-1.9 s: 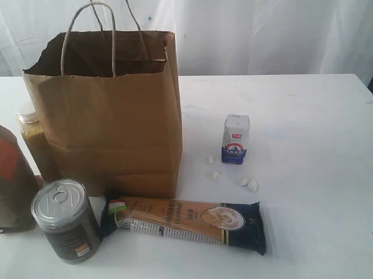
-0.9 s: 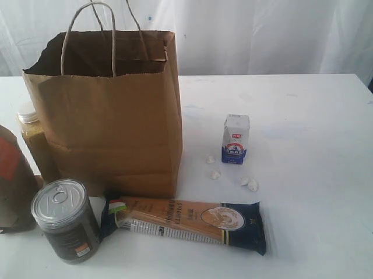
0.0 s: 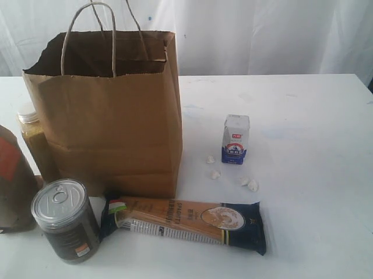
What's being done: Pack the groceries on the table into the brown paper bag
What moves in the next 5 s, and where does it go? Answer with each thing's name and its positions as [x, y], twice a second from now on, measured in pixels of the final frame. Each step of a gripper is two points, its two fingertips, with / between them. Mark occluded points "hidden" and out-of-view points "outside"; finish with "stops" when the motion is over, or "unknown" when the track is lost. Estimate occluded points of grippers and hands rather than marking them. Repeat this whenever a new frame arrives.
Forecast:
robot's left gripper: outside outside outside outside outside outside outside outside/[22, 90] outside/[34, 104] outside/[27, 111] outside/[24, 121]

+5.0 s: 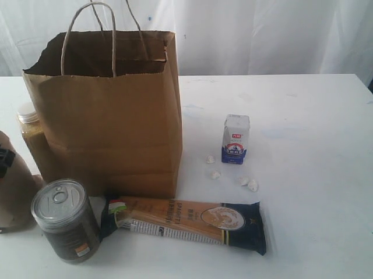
brown pouch with orange label: [10, 184] [8, 183] [2, 152] hidden hidden [79, 5] [81, 3] [79, 1] [73, 6] [81, 17] [87, 29]
robot's left gripper: outside/[24, 121] outside/[12, 120] outside outside outside outside outside outside outside outside outside

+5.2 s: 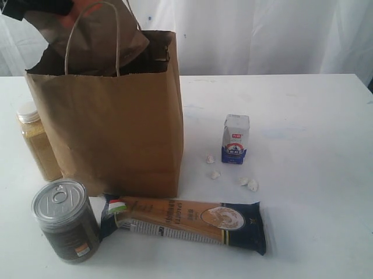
brown pouch with orange label: [87, 34] [90, 40] [90, 45] hidden hidden hidden hidden hidden hidden hidden hidden
robot's left gripper: outside outside outside outside/[98, 3] outside outside outside outside outside outside outside

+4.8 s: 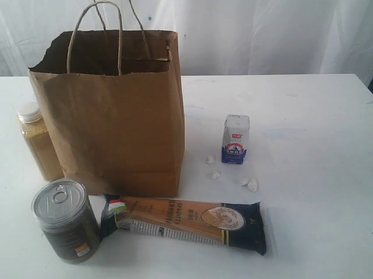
robot's left gripper: outside outside [13, 140]/[33, 180] [18, 118]/[55, 172] [51, 135]/[77, 185] [55, 144]/[78, 193] [61, 156]/[83, 201] [57, 152]/[82, 195] [55, 154]/[84, 192] [57, 158]/[80, 188] [57, 158]/[80, 188]

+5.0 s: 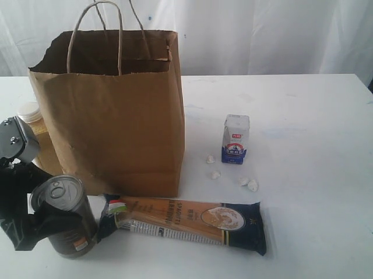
dark can with silver pull-tab lid: [64, 216] [51, 211] [24, 139] hidden [72, 47] [69, 47] [75, 55] [79, 57] hidden hidden hidden
robot's left gripper: [57, 158]/[80, 188] [42, 143]/[68, 178] outside outside outside outside outside/[93, 6] outside/[97, 11] [66, 2]/[103, 16] [65, 0]/[103, 13] outside/[98, 8]

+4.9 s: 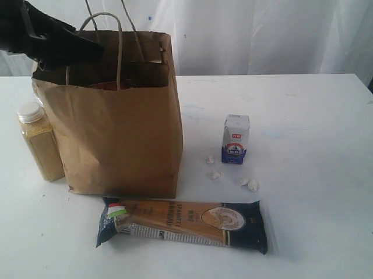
yellow grain jar with white cap: [42, 143] [42, 143] [42, 143] [42, 143] [42, 143] [42, 143] [42, 143] [43, 141] [41, 140] [26, 154] [13, 155]
robot's left gripper: [65, 1]/[103, 16] outside outside outside/[38, 43] outside/[51, 57] [20, 74]/[71, 68] [25, 81]/[75, 76] [33, 83]/[67, 81] [34, 85]/[67, 84] [18, 83]/[53, 84] outside/[37, 95]

